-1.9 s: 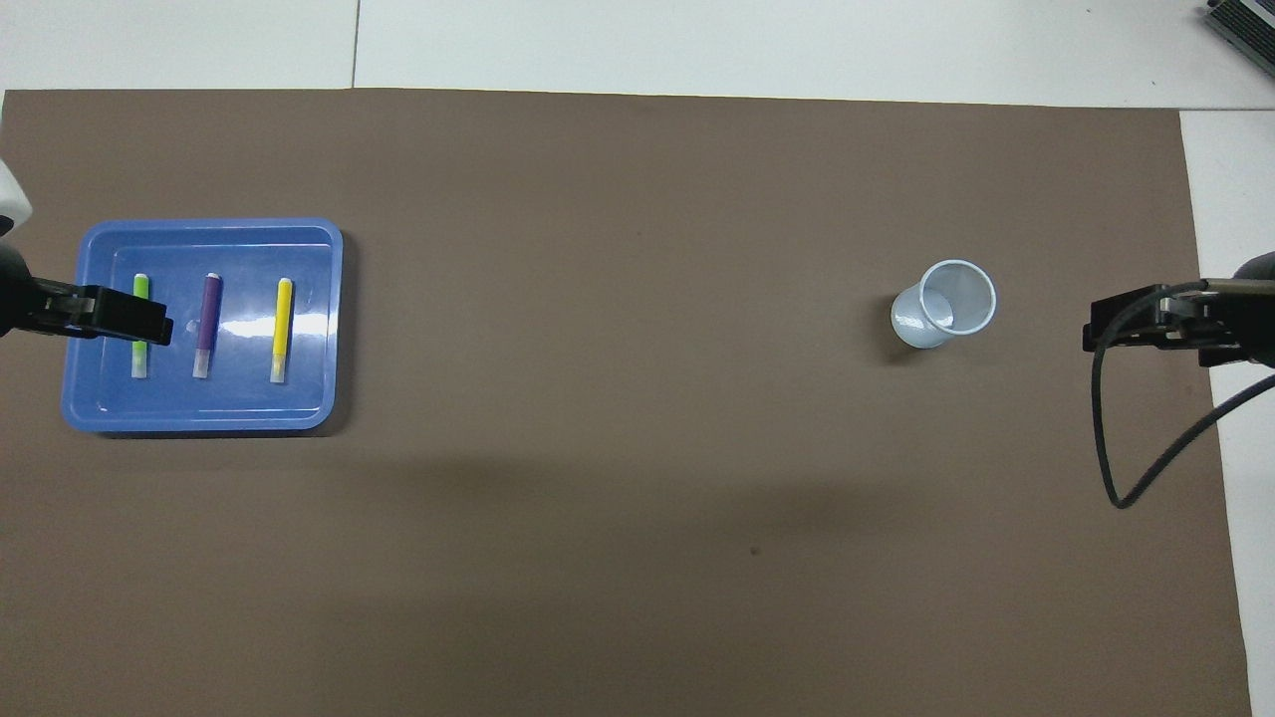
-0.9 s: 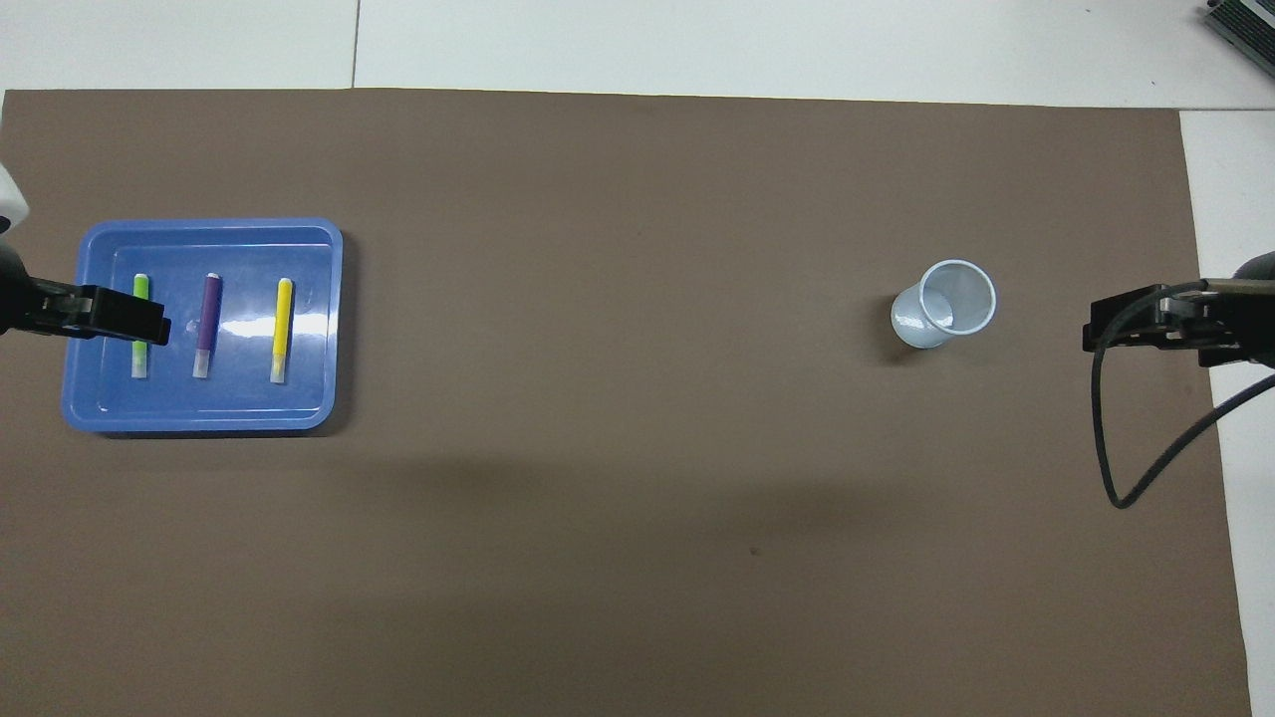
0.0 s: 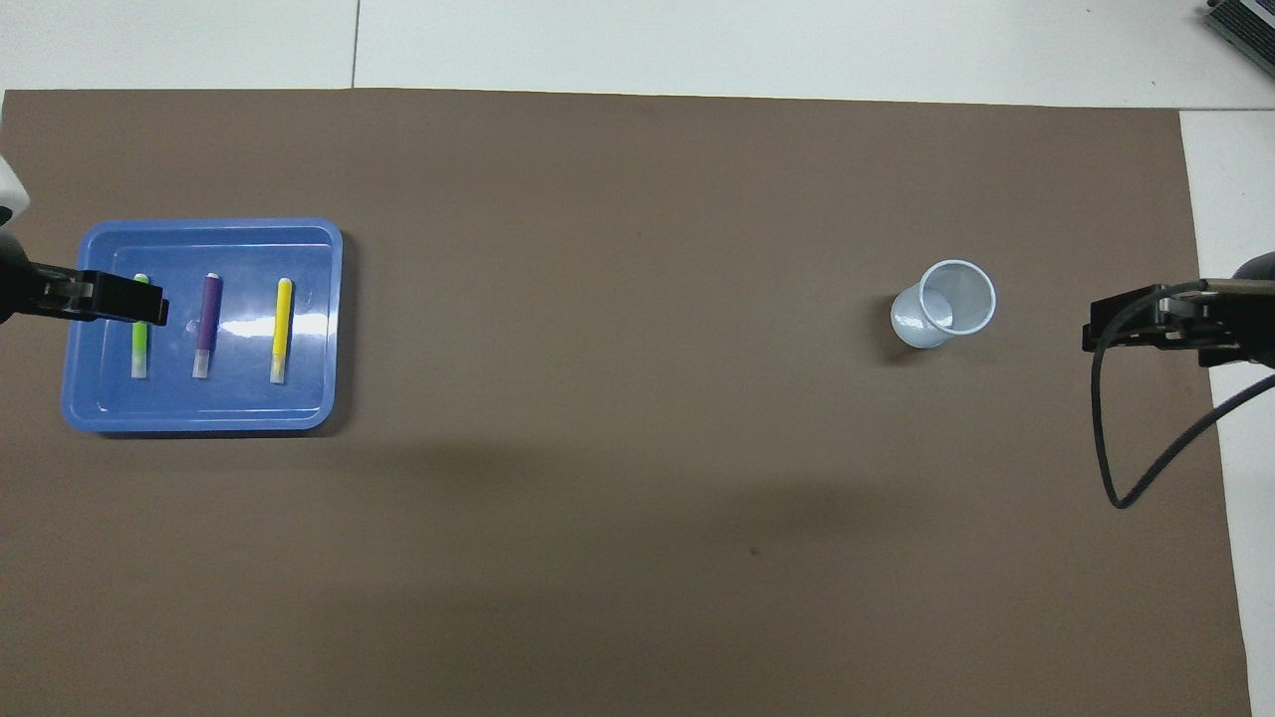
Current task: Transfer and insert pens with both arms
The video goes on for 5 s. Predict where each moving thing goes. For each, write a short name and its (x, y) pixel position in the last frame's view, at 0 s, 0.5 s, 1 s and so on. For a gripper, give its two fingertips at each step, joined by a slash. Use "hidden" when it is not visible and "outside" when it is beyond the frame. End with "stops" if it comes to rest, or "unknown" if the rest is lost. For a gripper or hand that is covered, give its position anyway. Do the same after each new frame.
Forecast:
robot's left gripper: (155, 310)/(45, 302) (217, 267)/(122, 260) (242, 255)/(158, 250) (280, 309)/(205, 301) (303, 345)/(233, 335) (314, 361)/(247, 350) (302, 360)/(261, 353) (287, 357)/(275, 355) stops

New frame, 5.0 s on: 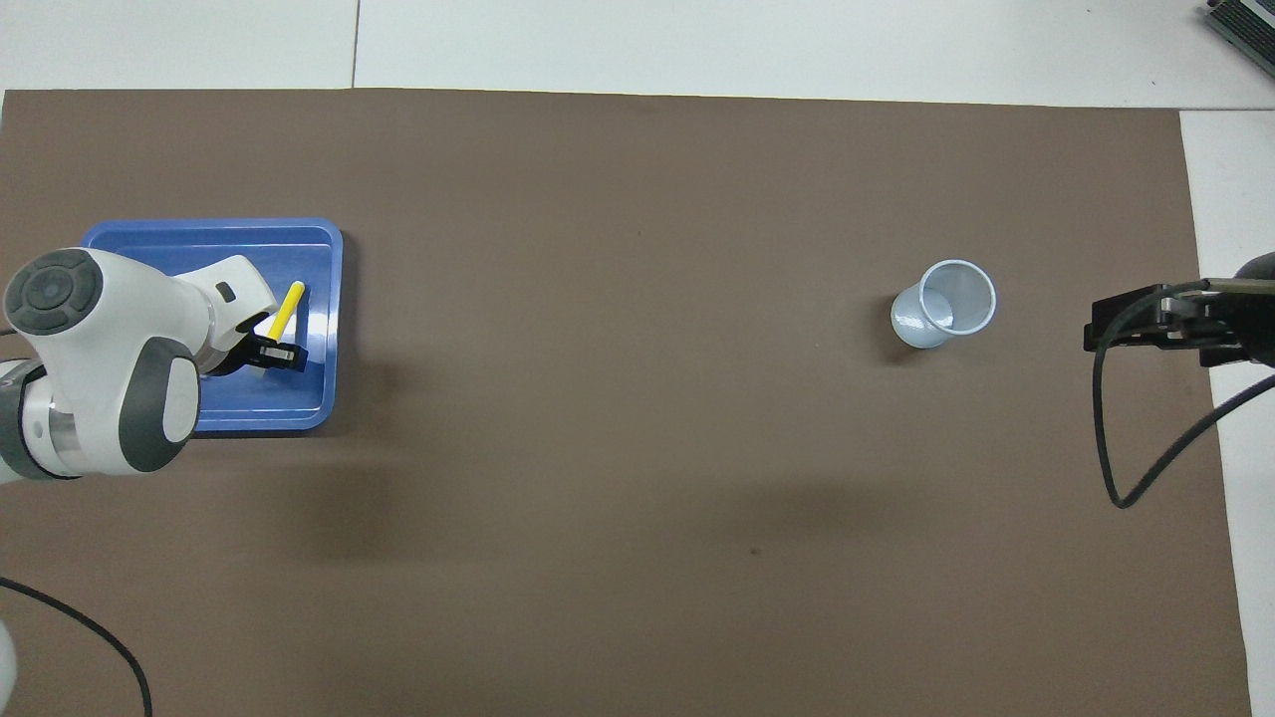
yellow pen: (279, 329) (286, 330) (287, 331) (285, 331) (287, 331) (287, 331) (291, 331) (284, 331) (259, 332) (372, 361) (551, 411)
robot's left gripper: (279, 356)/(272, 355) (288, 356)/(268, 353) (294, 354)/(287, 353) (306, 355)/(263, 350) (303, 354)/(262, 350) (304, 351)/(266, 347) (294, 349)/(281, 347) (289, 348)/(276, 346) (259, 352)/(245, 350) (373, 378)/(358, 380) (557, 435)/(543, 438)
robot's right gripper: (1202, 351)/(1095, 337) (1202, 351)/(1095, 337) (1202, 351)/(1095, 337) (1202, 351)/(1095, 337) (1202, 351)/(1095, 337) (1202, 351)/(1095, 337) (1202, 351)/(1095, 337) (1213, 350)/(1105, 336) (1217, 346)/(1108, 333) (1067, 303)/(985, 271) (795, 268)/(737, 223)

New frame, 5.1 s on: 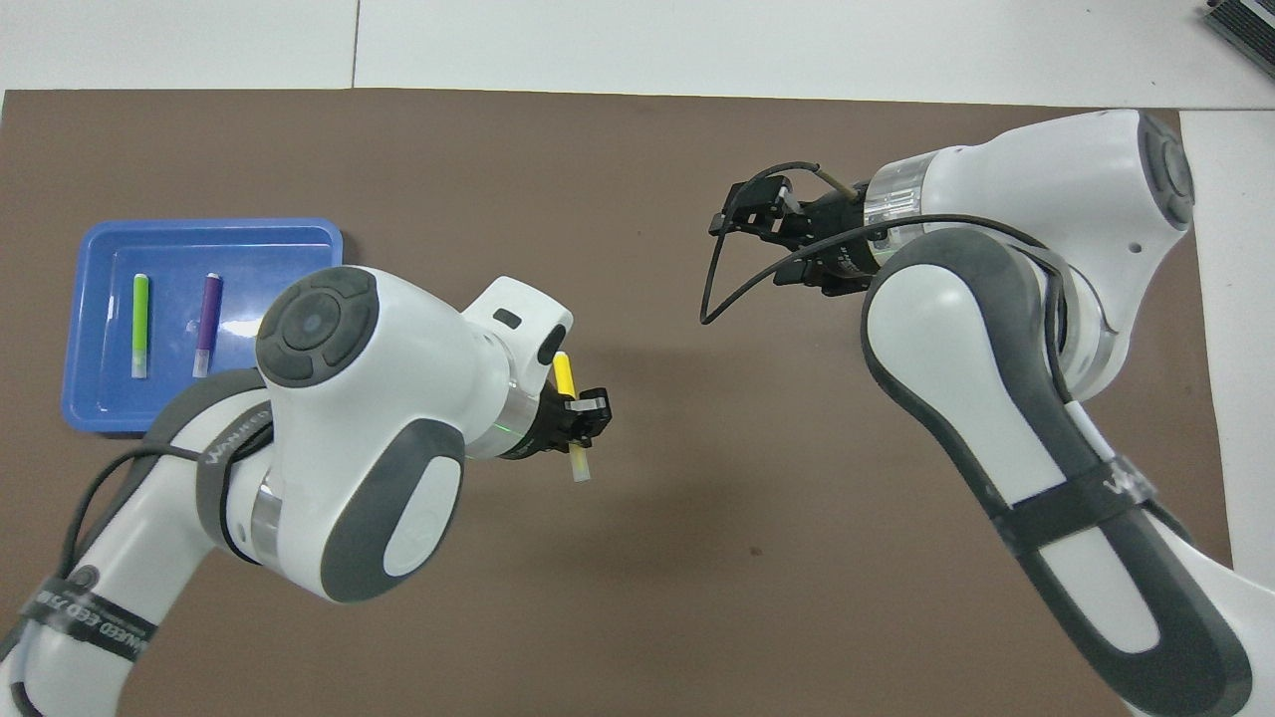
yellow pen: (572, 416) (677, 396) (689, 389) (695, 378) (699, 377) (708, 376) (765, 318) (907, 249) (999, 217) (981, 238) (963, 260)
robot's left gripper: (577, 434)/(562, 438) (699, 409)/(685, 415) (707, 402)/(694, 408) (714, 387)/(700, 395) (719, 385)/(706, 393) (739, 404)/(677, 436) (611, 433)/(523, 460) (424, 386)/(333, 401) (239, 346)/(144, 345) (210, 314)/(126, 308) (246, 323)/(174, 310)
robot's right gripper: (784, 272)/(727, 226) (718, 336)/(650, 304) (719, 334)/(662, 326) (701, 339)/(662, 339) (693, 338)/(678, 338) (697, 333)/(682, 333) (733, 287)/(721, 290) (898, 211)/(889, 220) (971, 179)/(961, 191) (944, 206)/(934, 217) (944, 231)/(935, 243)

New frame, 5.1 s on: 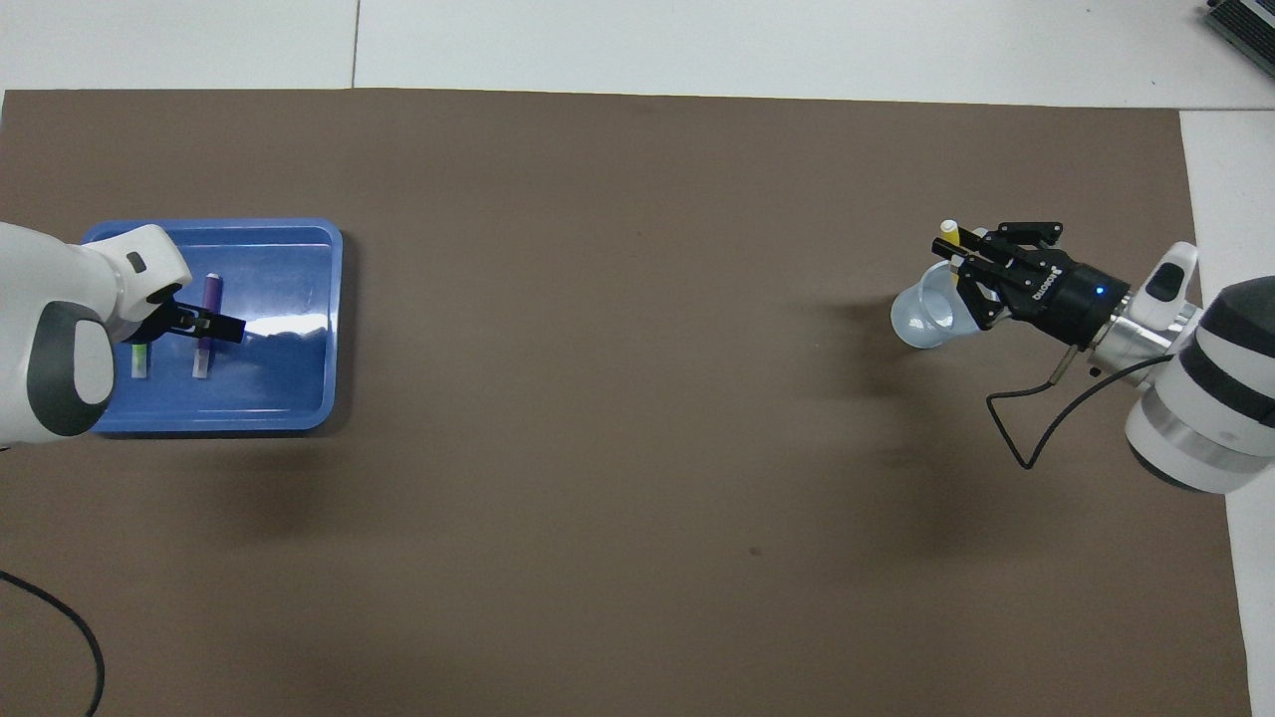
yellow pen: (958, 265) (944, 297) (942, 305) (942, 305) (942, 305) (942, 305) hidden hidden hidden hidden hidden
purple pen: (207, 325) (207, 325) (207, 325) (209, 325) (217, 327) (224, 331) (351, 349) (523, 382) (649, 432) (710, 434) (729, 416)
robot's left gripper: (234, 328)/(163, 314) (236, 349)/(170, 334) (237, 350)/(171, 336) (228, 352)/(183, 344) (217, 348)/(203, 346) (221, 353)/(209, 351) (343, 359)/(329, 360) (537, 406)/(522, 409) (675, 455)/(659, 460) (732, 461)/(715, 466) (746, 429)/(731, 437)
robot's right gripper: (943, 234)/(933, 245) (954, 236)/(931, 265) (979, 220)/(929, 268) (1017, 203)/(955, 241) (1037, 215)/(964, 239) (990, 255)/(913, 253) (985, 284)/(905, 275) (852, 315)/(771, 302) (770, 340)/(697, 323) (747, 365)/(682, 356) (744, 376)/(694, 374)

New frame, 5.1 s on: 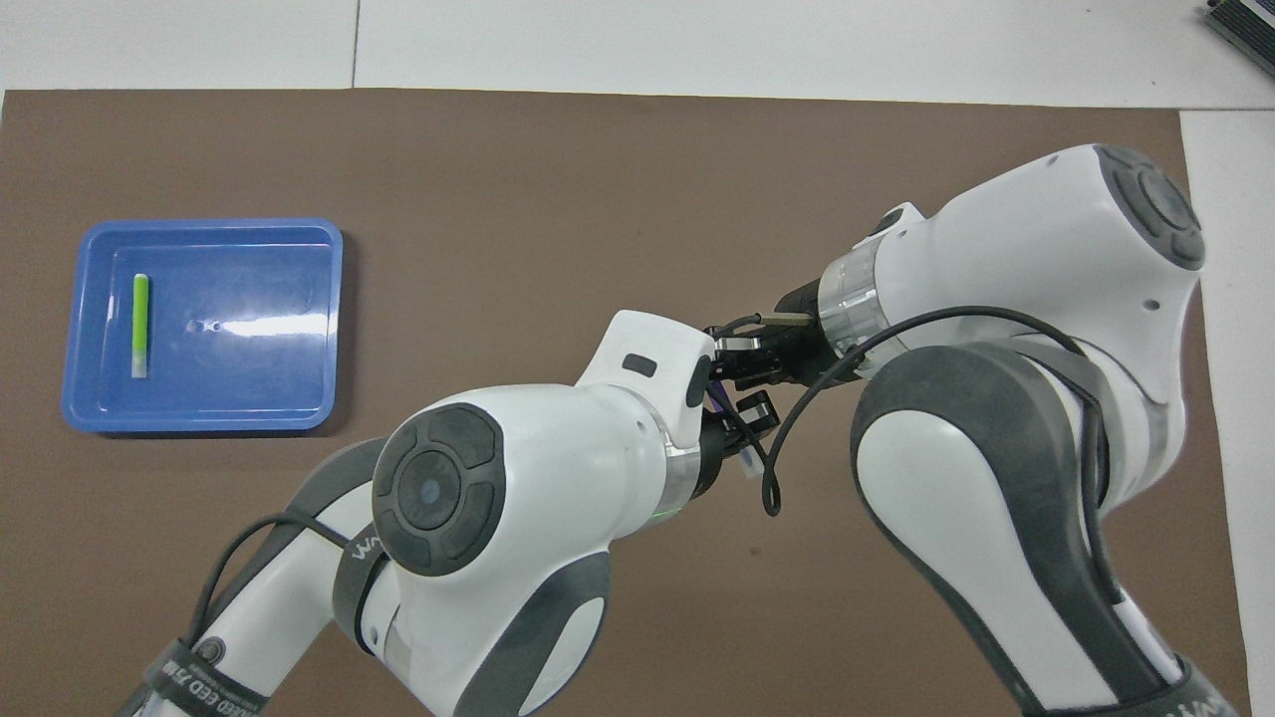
purple pen: (731, 414) (735, 412) (735, 412) (736, 405) (780, 360) (918, 278) (980, 236) (962, 241) (961, 257) (947, 296) (948, 293)
robot's left gripper: (749, 429)/(733, 436) (753, 425)/(737, 434) (753, 424)/(738, 433) (749, 431)/(683, 466) (651, 437)/(562, 476) (464, 403)/(375, 429) (222, 361)/(126, 364) (144, 323)/(51, 319) (150, 341)/(68, 337) (168, 351)/(93, 349) (169, 353)/(99, 351)
robot's right gripper: (744, 377)/(695, 374) (727, 371)/(700, 370) (724, 369)/(706, 369) (724, 366)/(710, 366) (759, 331)/(746, 333) (926, 220)/(915, 228) (964, 208)/(955, 218) (948, 213)/(939, 223) (946, 228)/(937, 238) (971, 212)/(929, 255) (1010, 197)/(954, 237)

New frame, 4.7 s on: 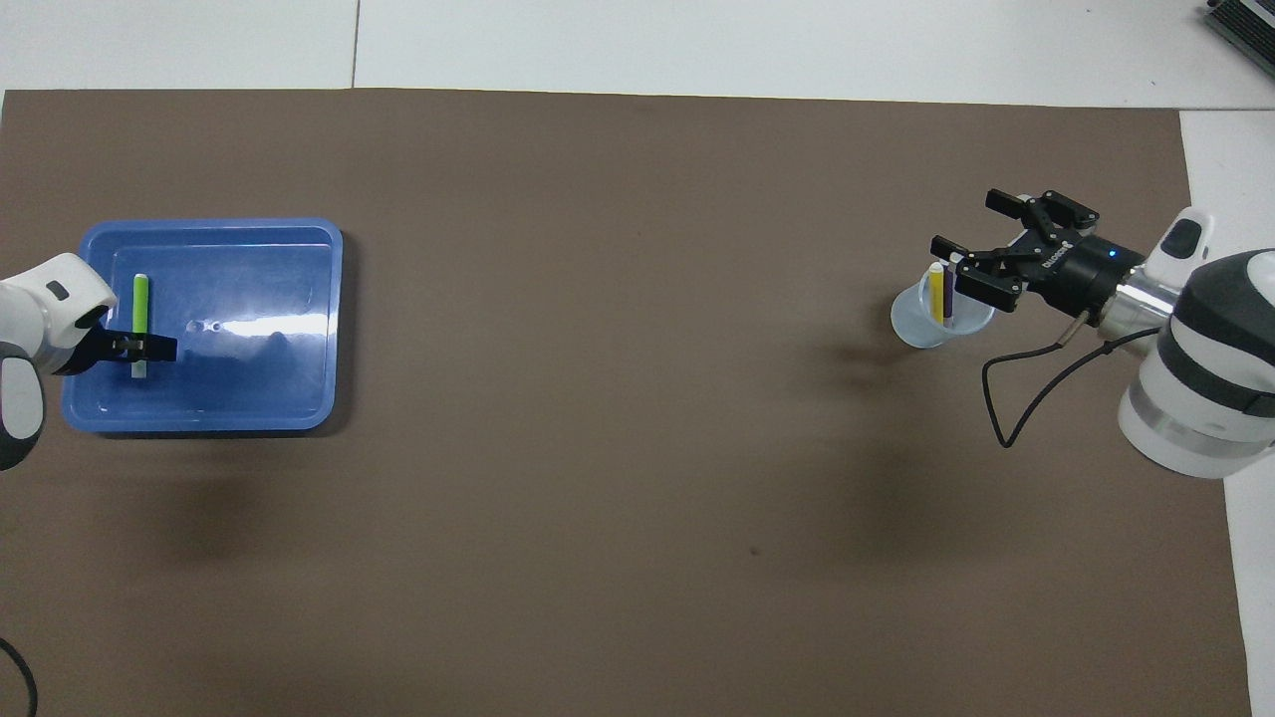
green pen: (139, 327) (139, 327) (139, 327) (139, 327) (139, 327) (138, 327) (139, 328) (160, 316) (280, 333) (504, 396) (663, 420)
robot's left gripper: (166, 350)/(92, 348) (170, 352)/(102, 350) (159, 353)/(114, 351) (156, 356)/(101, 353) (152, 355)/(111, 352) (145, 354)/(119, 353) (138, 355)/(123, 354) (154, 344)/(140, 343) (273, 361)/(259, 363) (535, 428)/(519, 433) (708, 463)/(692, 470)
robot's right gripper: (984, 201)/(934, 244) (1042, 200)/(979, 234) (1056, 239)/(971, 256) (926, 308)/(838, 302) (925, 298)/(838, 290) (924, 295)/(837, 287) (924, 295)/(836, 287) (919, 294)/(832, 284) (849, 296)/(776, 256) (744, 320)/(671, 295) (714, 318)/(646, 310)

